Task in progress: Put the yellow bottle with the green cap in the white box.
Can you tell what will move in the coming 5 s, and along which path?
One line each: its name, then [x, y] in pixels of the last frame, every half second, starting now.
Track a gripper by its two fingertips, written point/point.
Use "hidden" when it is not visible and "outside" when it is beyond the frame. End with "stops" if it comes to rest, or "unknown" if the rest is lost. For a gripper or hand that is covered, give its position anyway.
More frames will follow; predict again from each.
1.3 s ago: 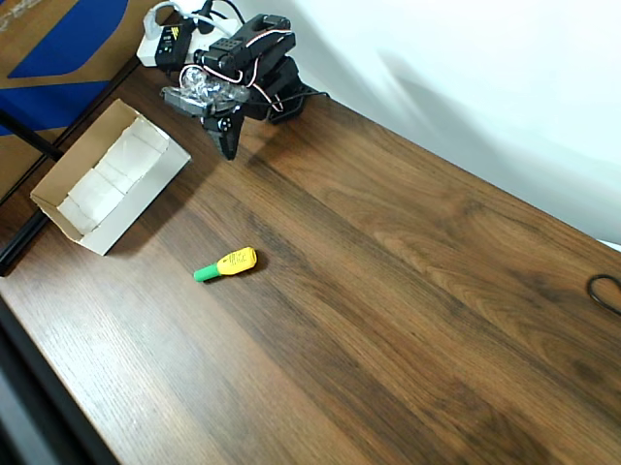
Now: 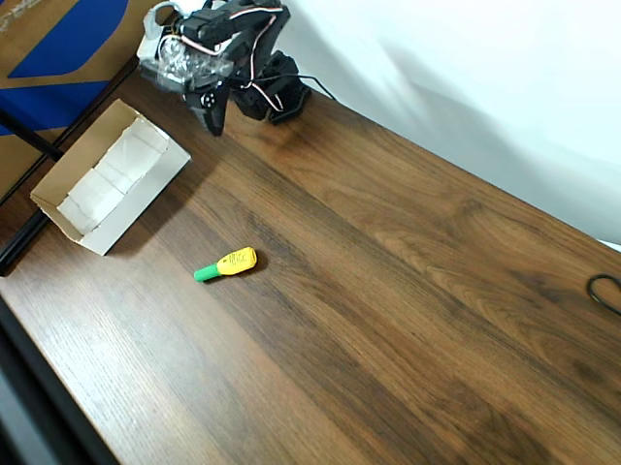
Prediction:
yellow bottle with green cap: [227, 264] [227, 264] [227, 264] [227, 264] [228, 264] [230, 267] [231, 270] [233, 263] [201, 246] [160, 217] [122, 193]
gripper: [173, 152]/[173, 152] [174, 183]/[174, 183] [185, 235]/[192, 230] [189, 271]/[197, 263] [181, 300]/[191, 292] [190, 310]/[204, 297] [207, 312]/[217, 298] [202, 311]/[207, 305] [161, 289]/[168, 284] [95, 238]/[105, 236] [60, 205]/[72, 206]

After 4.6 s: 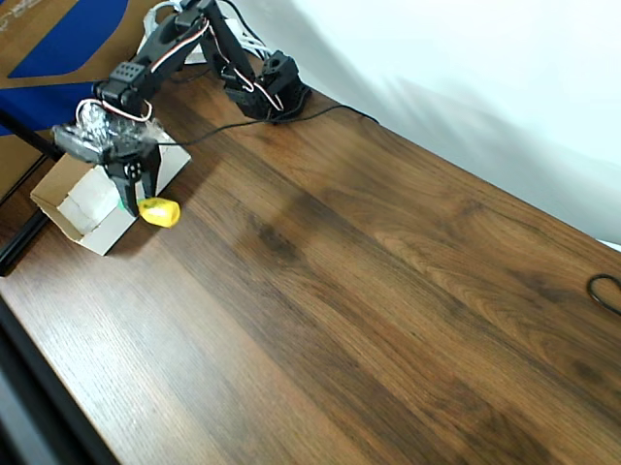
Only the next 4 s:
yellow bottle with green cap: [152, 210] [115, 189] [91, 156] [87, 140] [114, 180] stops
gripper: [86, 227]/[96, 226] [47, 196]/[58, 198] [22, 141]/[33, 145] [24, 121]/[35, 126] [24, 124]/[45, 132] [72, 140]/[72, 140] [122, 131]/[122, 131] [158, 159]/[158, 159] [189, 169]/[189, 169]

